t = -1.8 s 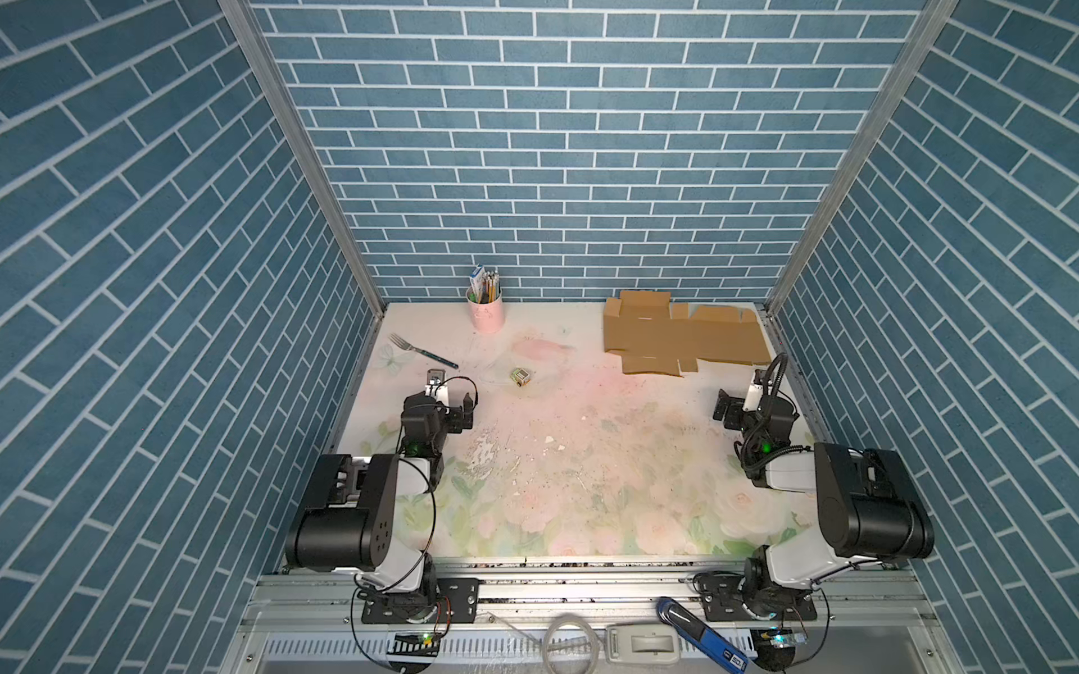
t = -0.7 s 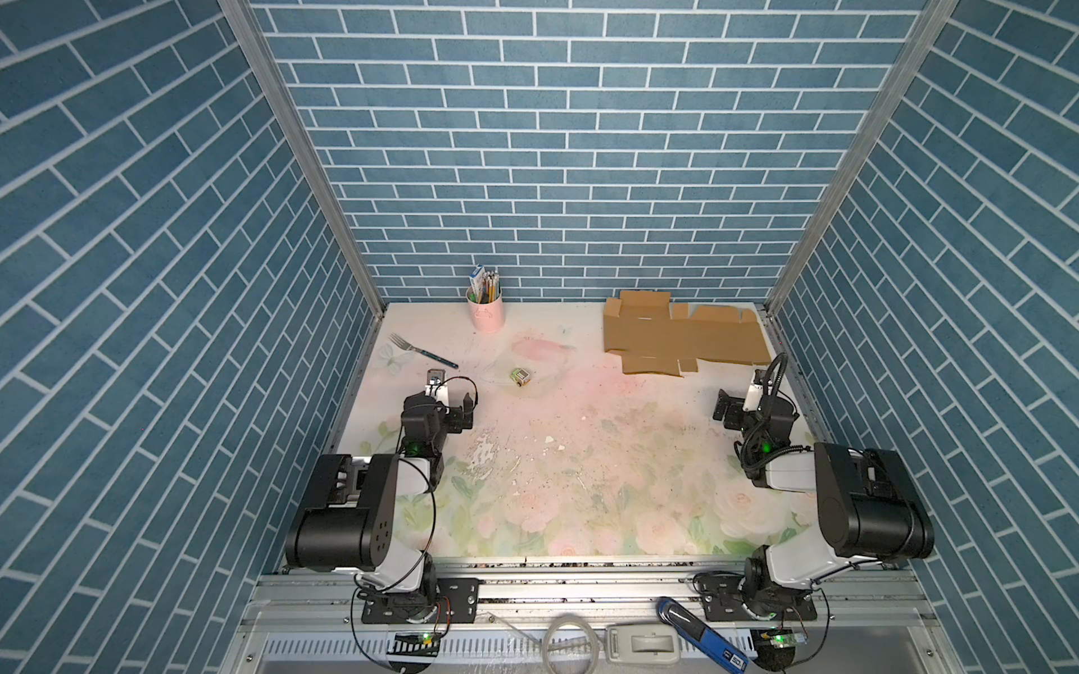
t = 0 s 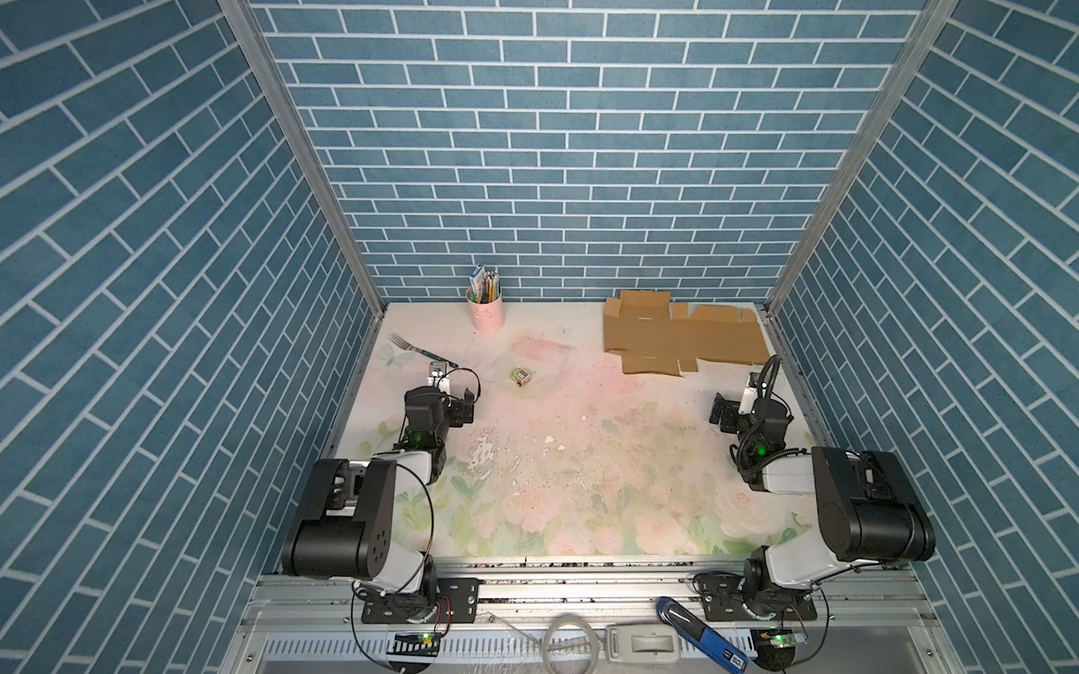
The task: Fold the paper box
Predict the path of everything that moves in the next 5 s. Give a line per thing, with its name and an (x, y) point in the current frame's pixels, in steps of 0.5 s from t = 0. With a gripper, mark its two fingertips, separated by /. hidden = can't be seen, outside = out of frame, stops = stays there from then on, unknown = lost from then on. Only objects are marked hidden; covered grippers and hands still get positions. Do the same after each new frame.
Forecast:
robot's left gripper: (427, 390)/(467, 392) (431, 367)/(475, 370) (463, 351)/(507, 359) (503, 363)/(543, 380) (521, 375)/(558, 395) (525, 375)/(562, 396) stops
robot's right gripper: (719, 396)/(759, 401) (736, 378)/(776, 387) (726, 355)/(759, 373) (713, 363)/(736, 383) (712, 363)/(729, 383) (715, 362)/(724, 384) (717, 361)/(719, 380) (723, 361)/(723, 377) (726, 343)/(726, 359) (716, 347)/(716, 362) (718, 357)/(719, 373)

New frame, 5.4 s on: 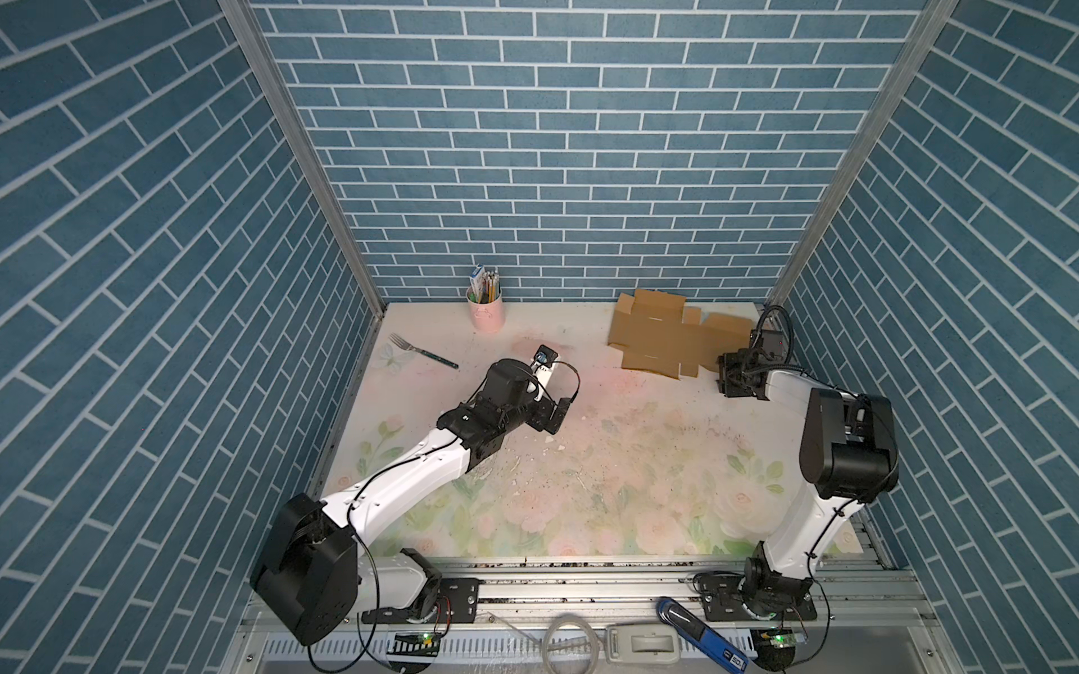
brown cardboard box blank: (681, 339) (681, 339) (681, 339) (682, 340) (685, 348) (678, 382) (670, 403) (665, 406) stops
robot's left gripper: (533, 378)/(569, 401) (535, 380)/(571, 403) (535, 380)/(571, 403) (535, 380)/(572, 404) (536, 381)/(572, 404) (536, 380)/(573, 401) (538, 393)/(581, 400) (562, 452)/(603, 435) (598, 485)/(623, 458) (616, 480)/(630, 455) (619, 458)/(623, 450)
robot's right gripper: (719, 363)/(719, 379) (719, 357)/(719, 373) (717, 361)/(718, 376) (715, 367)/(716, 377) (717, 372)/(717, 372) (714, 412)/(714, 412) (705, 446)/(706, 461) (698, 420)/(714, 440) (698, 414)/(720, 425) stops

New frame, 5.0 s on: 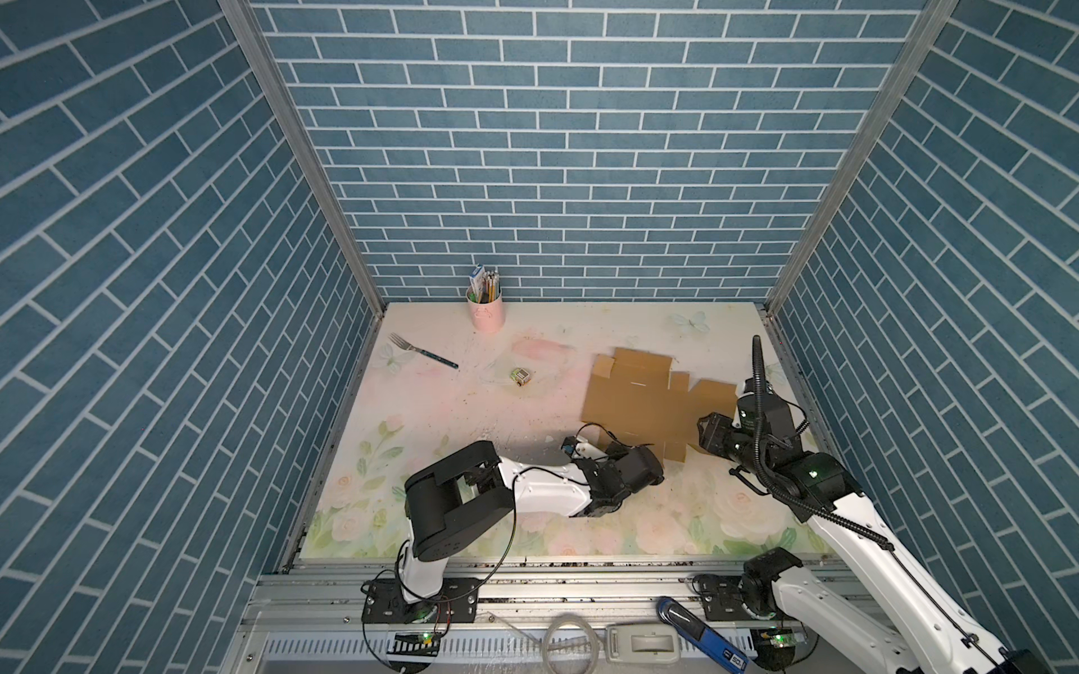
brown cardboard box blank: (661, 409) (665, 412) (668, 416) (638, 428) (626, 432) (620, 433) (614, 434) (613, 436) (607, 433) (594, 422) (593, 419)
robot's left gripper: (619, 459)/(624, 450) (603, 437)/(603, 437) (585, 403)/(585, 403) (567, 379)/(567, 379) (566, 374)/(566, 374) (566, 372)/(567, 372) (572, 371)/(573, 371) (595, 374)/(595, 374) (604, 376)/(604, 376) (574, 373)/(590, 374) (550, 343)/(572, 346)
robot's right gripper: (701, 422)/(722, 430) (706, 417)/(729, 424) (698, 409)/(721, 415) (681, 384)/(702, 387) (677, 376)/(696, 378) (675, 382)/(685, 384) (670, 388)/(670, 389) (659, 383)/(659, 383) (652, 380)/(653, 380) stops

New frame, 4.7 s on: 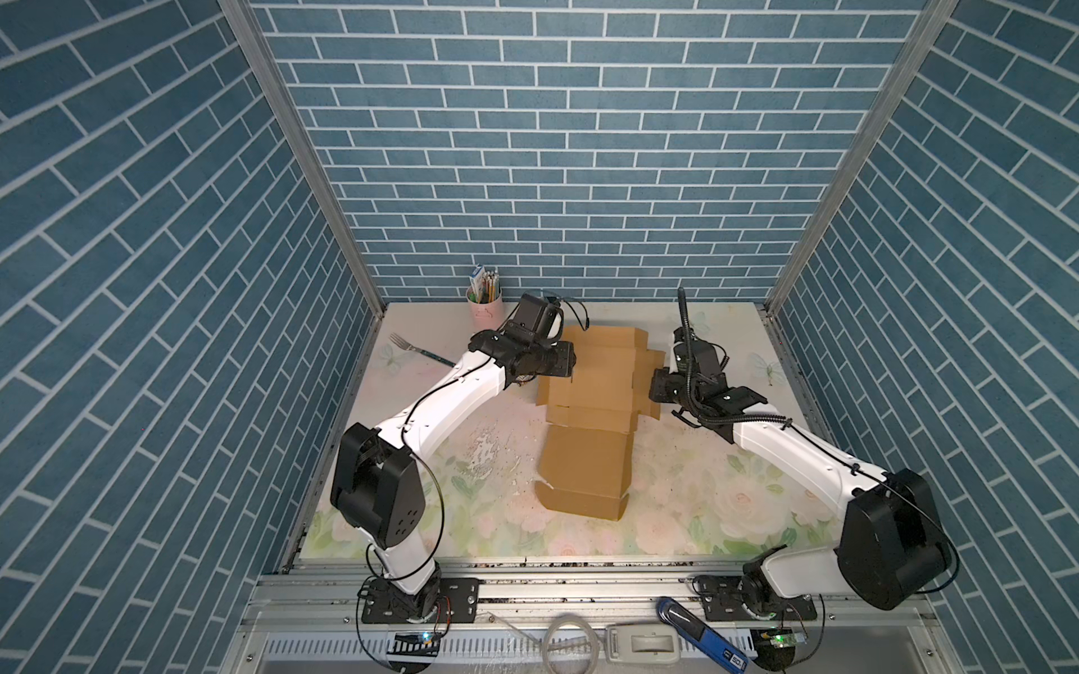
robot's left gripper: (557, 359)/(576, 361) (548, 339)/(569, 341) (559, 340)/(568, 341) (562, 340)/(563, 340) (560, 345)/(560, 345) (565, 349)/(565, 349) stops
robot's right gripper: (658, 376)/(658, 376) (657, 375)/(657, 375) (655, 375)/(655, 375) (654, 376)/(655, 376) (654, 371)/(667, 372) (637, 346)/(653, 346) (621, 355)/(636, 358) (613, 353)/(629, 357) (654, 340)/(672, 341) (652, 363)/(670, 360) (661, 399)/(675, 400)

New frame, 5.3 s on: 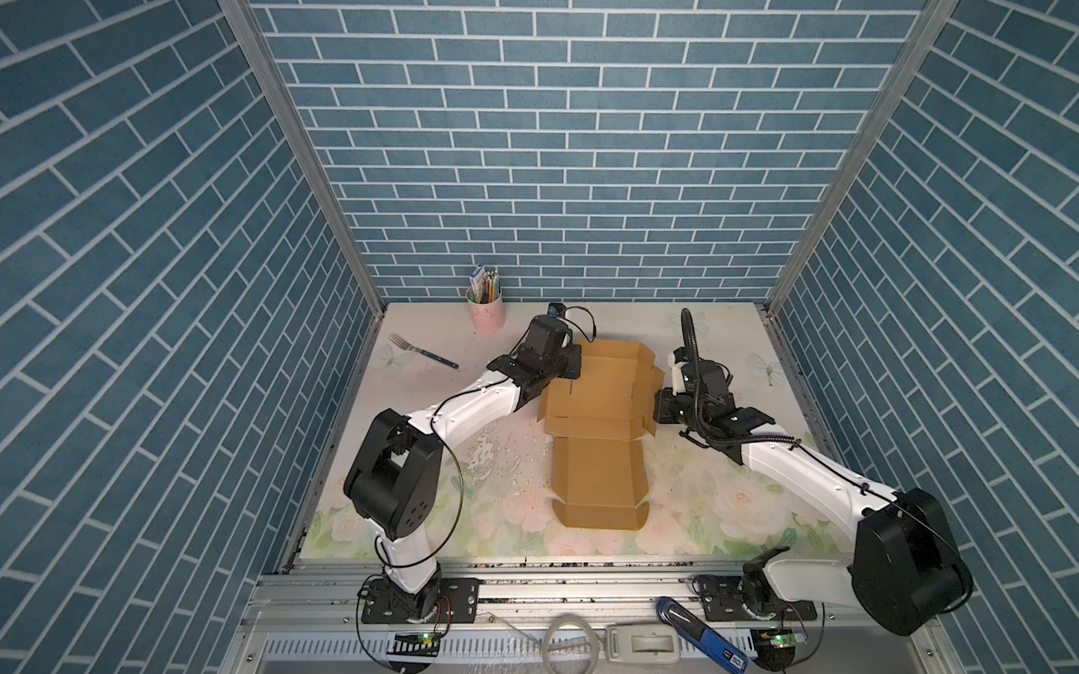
robot's right gripper: (656, 396)/(657, 396) (643, 378)/(658, 377) (622, 358)/(638, 347) (618, 348)/(630, 332) (628, 355)/(639, 339) (631, 369)/(638, 357) (630, 365)/(635, 356) (625, 358)/(632, 347) (627, 364)/(632, 355) stops

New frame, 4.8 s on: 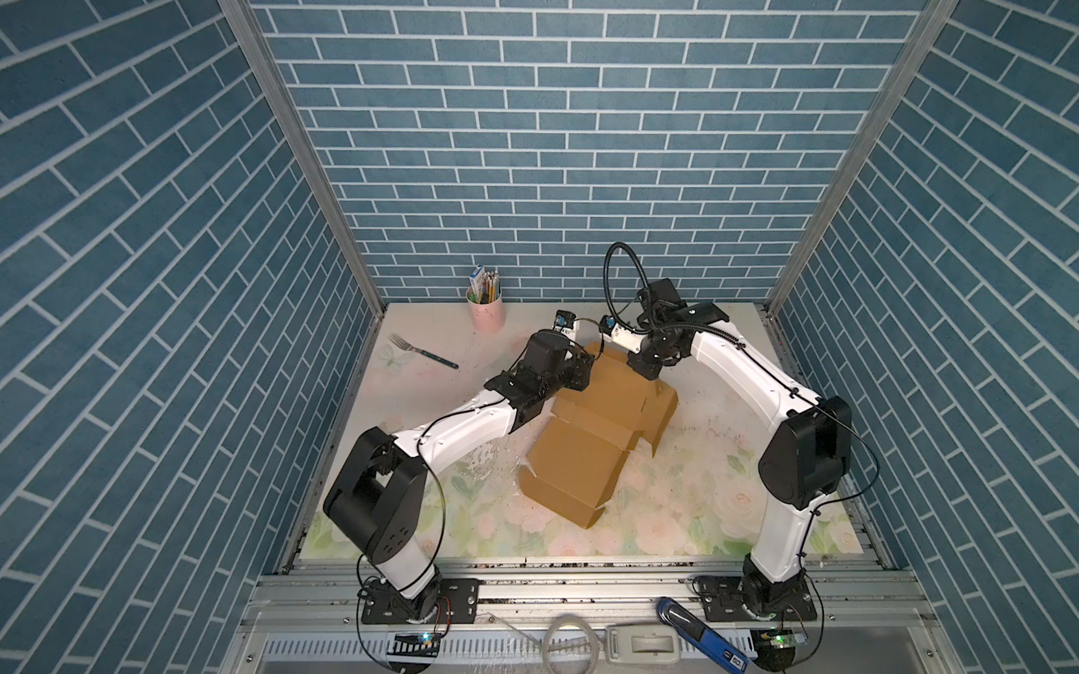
robot's left gripper: (573, 353)/(594, 358) (548, 356)/(571, 361) (528, 382)/(551, 386) (532, 410)/(553, 414) (550, 434)/(567, 438) (557, 437)/(574, 442) stops
robot's right gripper: (631, 363)/(631, 362) (642, 367)/(642, 367) (641, 378)/(642, 377) (637, 371)/(637, 370) (639, 367)/(640, 366) (635, 378)/(635, 377) (622, 385)/(623, 384) (617, 389)/(618, 388) (623, 391)/(623, 390) stops

